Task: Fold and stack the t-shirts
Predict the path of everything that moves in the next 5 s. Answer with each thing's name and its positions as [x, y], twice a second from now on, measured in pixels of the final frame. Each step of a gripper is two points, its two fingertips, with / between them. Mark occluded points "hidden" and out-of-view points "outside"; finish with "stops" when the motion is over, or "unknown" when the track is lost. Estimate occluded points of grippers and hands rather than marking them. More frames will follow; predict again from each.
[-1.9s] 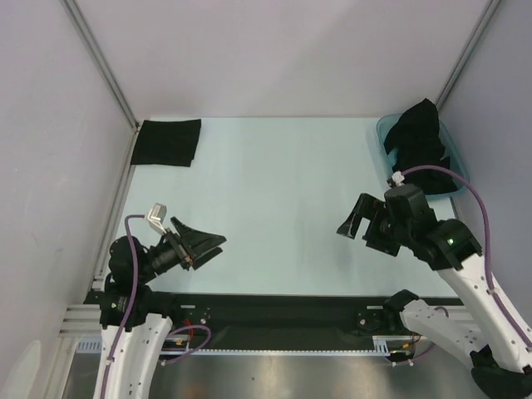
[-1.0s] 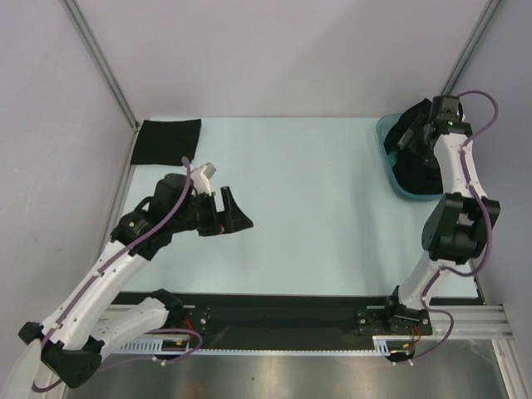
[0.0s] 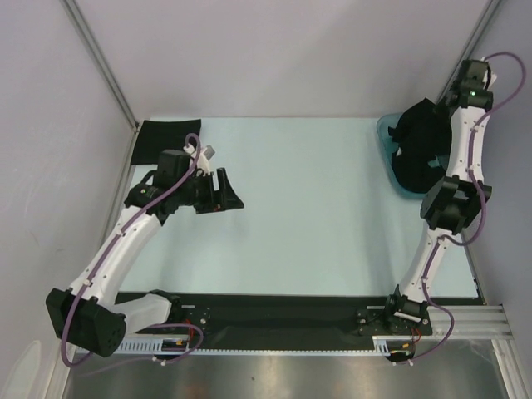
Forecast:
black t-shirt: [421, 145] [424, 77] [294, 240] [293, 242] [293, 242] [293, 242] [298, 238] [291, 225] [241, 244] [229, 251] [230, 255]
robot's left gripper: [225, 208]/[243, 205] [214, 214]/[232, 213] [181, 221]/[203, 219] [216, 262]/[236, 262] [246, 253]/[262, 260] [260, 254]/[264, 257] [250, 236]/[250, 236] [182, 199]/[182, 199] [178, 166]/[178, 166] [197, 174]/[197, 174] [195, 188]/[195, 188]
robot's right gripper: [442, 117]/[442, 117] [458, 16]/[458, 16] [276, 188]/[299, 195] [308, 250]/[330, 253] [322, 244]/[344, 248] [321, 245]/[333, 247] [333, 227]/[333, 227] [389, 178]/[389, 178] [371, 151]/[373, 151] [299, 249]/[322, 247] [301, 268]/[310, 267]

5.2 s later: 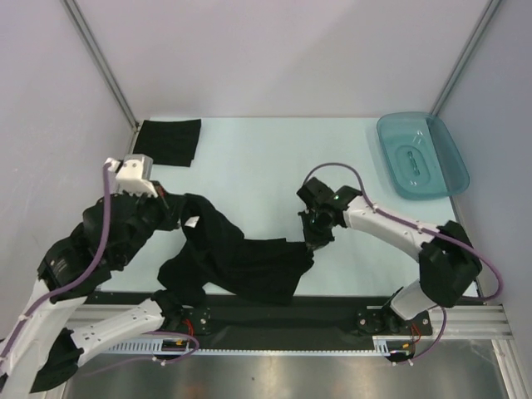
black t-shirt: [230, 257] [249, 236] [262, 193] [240, 205] [255, 221] [289, 206] stops
robot's left gripper: [185, 195]/[185, 195] [110, 205]/[110, 205] [180, 151]/[180, 151] [73, 172]/[73, 172] [186, 139]/[186, 139] [187, 151]/[212, 146] [202, 239]/[216, 234] [208, 278]/[218, 274] [212, 284]/[222, 280] [216, 278]/[216, 278] [200, 265]/[210, 261]
robot's right gripper: [307, 251]/[307, 251] [379, 194]/[379, 194] [394, 145]/[394, 145] [445, 155]/[445, 155] [403, 124]/[403, 124] [350, 122]/[368, 130] [346, 200]/[364, 206] [342, 216]/[359, 223] [344, 217]/[361, 223] [347, 219]/[364, 226] [350, 229]/[366, 237]

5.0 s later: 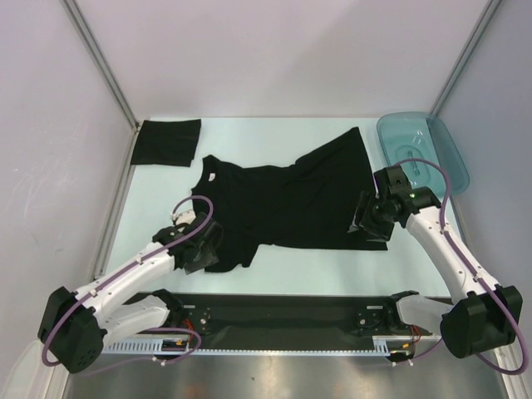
black t-shirt: [290, 204] [290, 204] [289, 204] [288, 203] [287, 204] [285, 204] [285, 204] [283, 199] [271, 185] [231, 188] [248, 188]
robot's left gripper: [198, 266]/[211, 261] [201, 277]/[210, 273] [210, 275]/[210, 275] [194, 248]/[194, 248] [186, 249]/[186, 249] [185, 247]/[185, 247] [186, 247]/[186, 247] [185, 241]/[185, 241] [163, 188]/[163, 188] [23, 117]/[23, 117] [90, 34]/[90, 34]
robot's right gripper: [349, 230]/[366, 237] [348, 226]/[364, 233] [350, 225]/[367, 233] [374, 231]/[389, 242] [379, 243]/[389, 254] [374, 245]/[382, 256] [377, 247]/[383, 256] [383, 244]/[383, 244] [393, 168]/[393, 168] [433, 107]/[433, 107] [441, 69]/[441, 69]

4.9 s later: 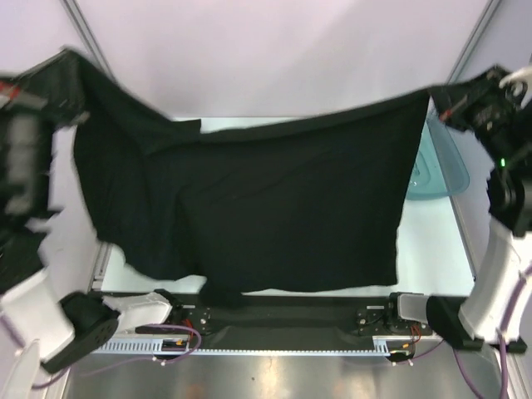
black t-shirt: [245, 195] [270, 135] [244, 158] [221, 256] [303, 254] [296, 224] [269, 200] [242, 175] [222, 175] [235, 216] [269, 220]
robot's left gripper: [74, 47]/[74, 47] [70, 28]/[70, 28] outside outside [214, 120]/[214, 120] [214, 123]/[214, 123] [223, 115]/[223, 115] [185, 95]/[185, 95] outside [23, 96]/[23, 96] [217, 132]/[217, 132]
robot's right gripper: [433, 85]/[433, 85] [470, 67]/[470, 67] [478, 76]/[478, 76] [508, 123]/[508, 123] [397, 144]/[397, 144] [370, 138]/[370, 138] [373, 128]/[373, 128] [376, 114]/[376, 114] [423, 106]/[423, 106] [408, 121]/[408, 121] [363, 148]/[363, 148]

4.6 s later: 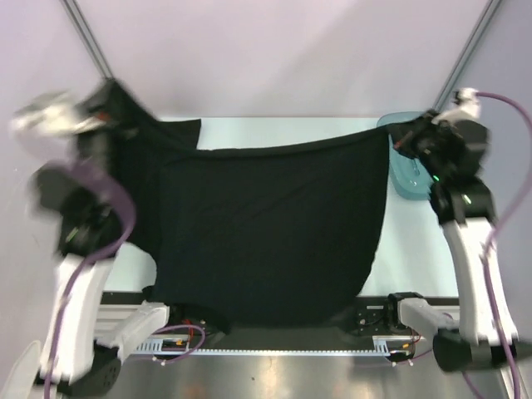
black t-shirt: [254, 224] [274, 218] [287, 212] [286, 207] [285, 205] [285, 208] [285, 213] [285, 218] [285, 222] stops
robot's left gripper: [114, 78]/[114, 78] [220, 139]/[220, 139] [217, 116]/[217, 116] [213, 109]/[213, 109] [217, 117]/[217, 117] [214, 136]/[214, 136] [206, 156]/[206, 156] [204, 175]/[204, 175] [206, 196]/[206, 196] [208, 205]/[208, 205] [207, 209]/[207, 209]
robot's right gripper: [390, 125]/[390, 125] [361, 143]/[361, 143] [362, 129]/[362, 129] [363, 129]/[363, 129] [365, 128]/[365, 128] [369, 132]/[369, 132] [370, 147]/[370, 147] [375, 144]/[375, 144] [373, 155]/[373, 155] [375, 160]/[375, 160] [376, 171]/[376, 171]

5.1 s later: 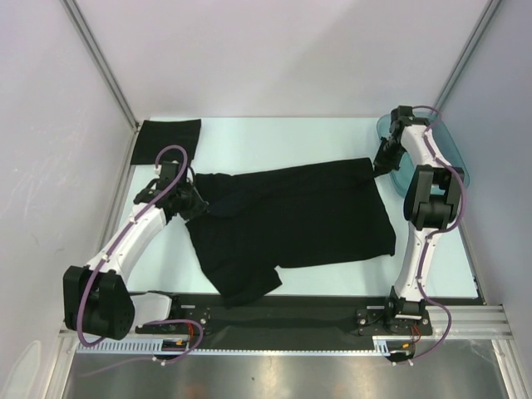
robot's left gripper: [207, 211]/[207, 211] [188, 200]/[205, 189] [192, 176]/[202, 170] [193, 176]/[202, 170] [193, 177]/[203, 169] [198, 177]/[200, 175] [188, 179]/[188, 179] [184, 180]/[184, 180] [168, 185]/[184, 172] [179, 213]/[197, 200] [199, 231]/[214, 222]
robot's right gripper: [375, 176]/[375, 176] [363, 141]/[381, 147] [358, 145]/[373, 150] [360, 145]/[375, 149] [357, 152]/[372, 156] [356, 155]/[371, 158] [356, 156]/[372, 160] [357, 157]/[358, 158] [351, 151]/[369, 155] [333, 142]/[357, 147] [274, 193]/[283, 194]

